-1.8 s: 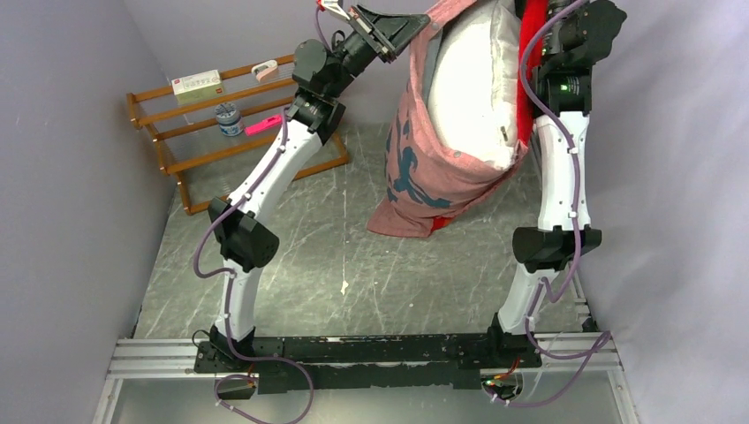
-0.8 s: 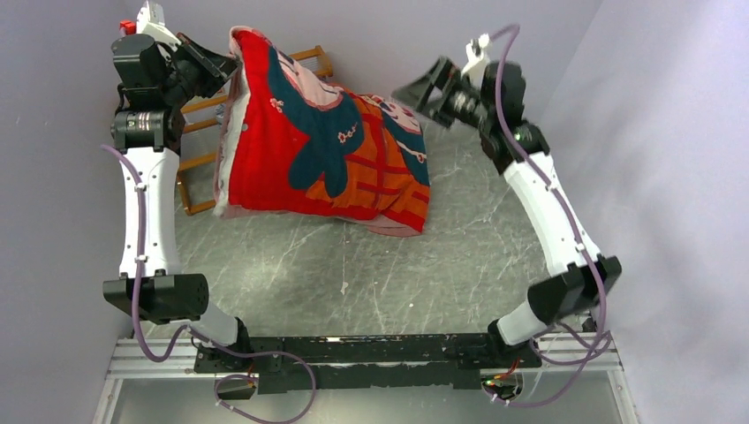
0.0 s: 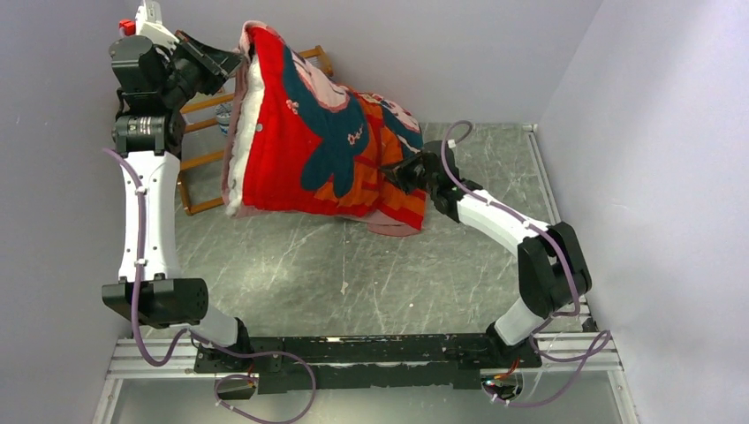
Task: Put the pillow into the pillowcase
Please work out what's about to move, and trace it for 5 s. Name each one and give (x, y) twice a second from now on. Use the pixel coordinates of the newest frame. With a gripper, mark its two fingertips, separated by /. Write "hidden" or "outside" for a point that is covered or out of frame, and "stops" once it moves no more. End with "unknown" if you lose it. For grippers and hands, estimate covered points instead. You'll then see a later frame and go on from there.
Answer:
white pillow: (324, 142) (380, 112) (423, 158) (425, 158) (426, 158) (425, 158) (422, 162) (417, 163) (409, 161) (405, 160) (411, 174)
red patterned pillowcase: (322, 137) (382, 107) (419, 153) (421, 153) (421, 153) (421, 153) (420, 157) (416, 158) (410, 156) stops
robot's left gripper: (243, 55)/(243, 55) (269, 36)/(269, 36) (333, 78)/(333, 78) (335, 75)/(335, 75) (340, 77)/(340, 77) (335, 79)/(335, 79) (334, 88)/(334, 88) (326, 86)/(326, 86) (288, 79)/(288, 79) (293, 95)/(293, 95) (309, 175)/(309, 175)
robot's right gripper: (382, 168)/(382, 168) (476, 70)/(477, 72) (444, 104)/(466, 115) (439, 83)/(462, 88) (347, 126)/(369, 121) (353, 131)/(374, 126) (365, 119)/(388, 114) (371, 121)/(371, 121) (434, 77)/(434, 77) (396, 84)/(396, 84) (376, 80)/(377, 80)

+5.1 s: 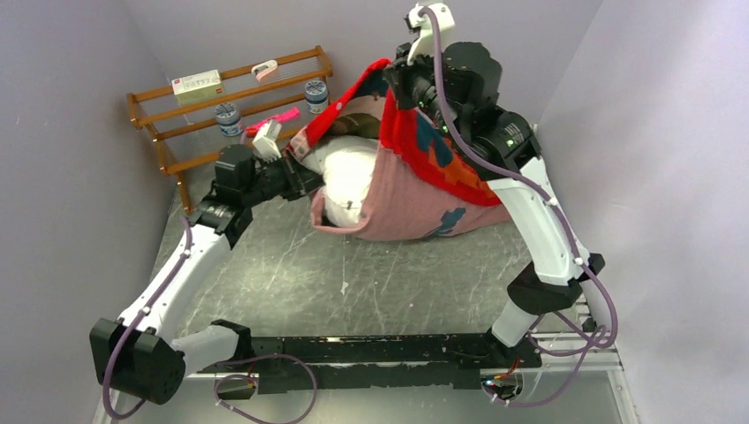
white pillow: (413, 178) (410, 158) (403, 164) (388, 200) (380, 220) (382, 216) (391, 212) (414, 202) (427, 196) stops
red patterned pillowcase: (408, 159) (413, 141) (409, 147) (393, 191) (384, 217) (385, 214) (393, 210) (416, 200) (426, 195) stops
robot's left gripper: (328, 180)/(328, 180) (268, 146)/(268, 146) (272, 164)/(272, 164) (270, 213)/(279, 208) (262, 225)/(282, 216) (268, 245)/(294, 235) (312, 242)/(312, 241) (343, 209)/(348, 207) (289, 211)/(307, 202) (313, 266)/(328, 257) (313, 267)/(329, 259)
robot's right gripper: (390, 69)/(390, 69) (488, 41)/(488, 41) (451, 60)/(451, 60) (370, 171)/(371, 171) (372, 176)/(401, 180) (416, 198)/(442, 217) (437, 187)/(437, 187) (457, 146)/(472, 154) (376, 198)/(399, 197) (359, 244)/(370, 239) (375, 254)/(378, 254)

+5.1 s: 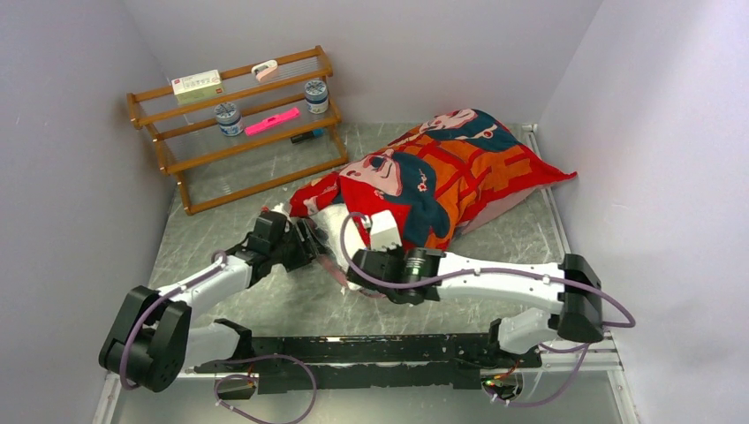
robot's left gripper: (310, 260)/(327, 252) (314, 253)/(329, 246) (308, 258)/(309, 258) (293, 277)/(303, 270) (306, 252)/(317, 247) (294, 231)/(302, 227) (272, 212)/(280, 204) (253, 215)/(262, 205) (279, 244)/(288, 234) (319, 286)/(328, 279) (344, 304)/(355, 295)
robot's right gripper: (388, 266)/(389, 266) (400, 273)/(402, 272) (392, 266)/(396, 265) (386, 268)/(389, 267) (376, 273)/(380, 272) (373, 275)/(384, 271) (382, 291)/(398, 286) (403, 297)/(403, 297) (384, 293)/(395, 287) (368, 288)/(383, 277) (389, 277)/(389, 277)

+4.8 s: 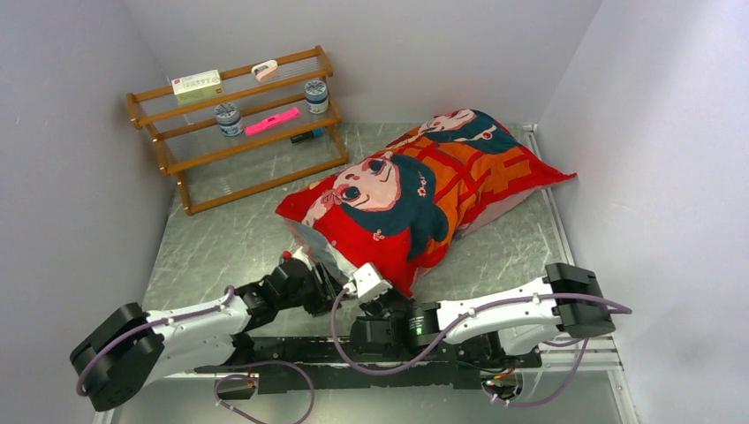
robot's left gripper: (340, 303)/(351, 295) (354, 301)/(364, 292) (355, 293)/(361, 286) (355, 289)/(355, 289) (351, 282)/(351, 282) (354, 286)/(354, 286) (358, 292)/(358, 292) (360, 290)/(360, 290) (356, 298)/(356, 298) (344, 286)/(344, 286) (346, 278)/(346, 278)
robot's right gripper: (386, 279)/(386, 279) (396, 276)/(397, 276) (392, 281)/(393, 280) (385, 286)/(391, 282) (373, 291)/(385, 280) (382, 277)/(382, 277) (385, 261)/(385, 261) (383, 267)/(383, 267) (351, 283)/(351, 283) (377, 263)/(377, 263) (369, 287)/(369, 287)

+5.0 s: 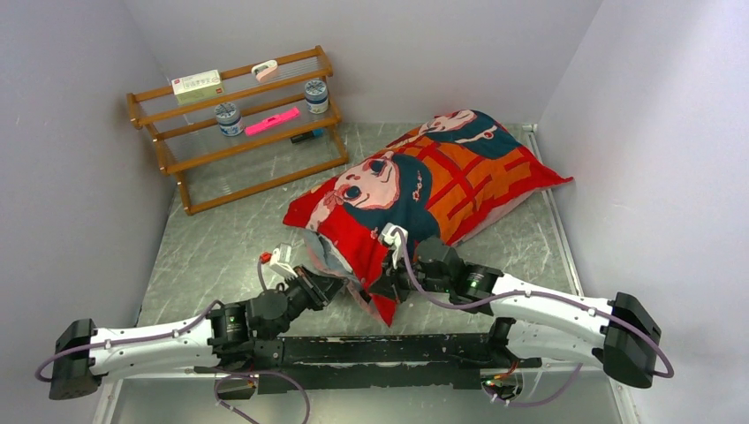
robot's left gripper: (346, 277)/(346, 277) (347, 260)/(347, 260) (348, 265)/(348, 265) (348, 265)/(348, 265) (349, 266)/(349, 266) (350, 265)/(350, 265) (346, 267)/(346, 266) (343, 265)/(345, 264) (334, 311)/(349, 307) (347, 326)/(360, 315) (352, 308)/(354, 290)
robot's right gripper: (369, 288)/(369, 288) (367, 289)/(368, 287) (367, 283)/(373, 274) (355, 287)/(363, 276) (351, 305)/(371, 281) (347, 290)/(369, 274) (367, 277)/(367, 277) (365, 272)/(365, 272) (374, 257)/(374, 257) (378, 229)/(378, 229) (383, 235)/(383, 235)

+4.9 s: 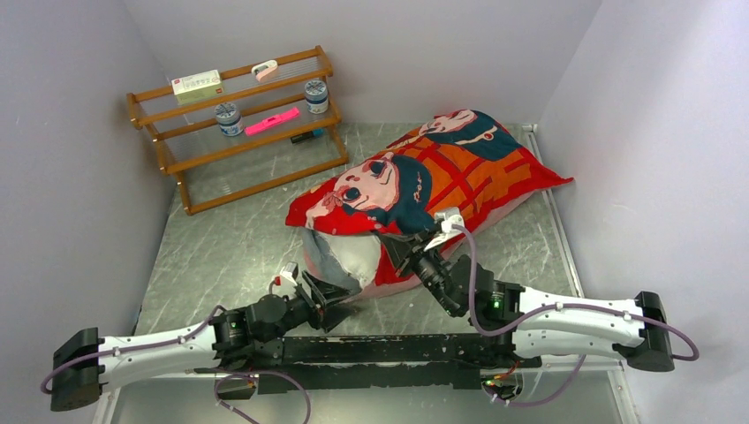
robot's left gripper: (353, 308)/(355, 291) (347, 313)/(352, 297) (352, 302)/(354, 294) (353, 284)/(353, 284) (355, 274)/(355, 274) (358, 270)/(358, 270) (359, 268)/(359, 268) (359, 267)/(359, 267) (359, 264)/(359, 264) stops
robot's right gripper: (382, 233)/(382, 233) (388, 237)/(388, 237) (389, 239)/(389, 239) (384, 254)/(384, 254) (376, 275)/(385, 267) (362, 284)/(375, 273) (368, 274)/(379, 264) (367, 272)/(376, 264) (380, 255)/(380, 255) (360, 276)/(360, 276) (359, 278)/(359, 278)

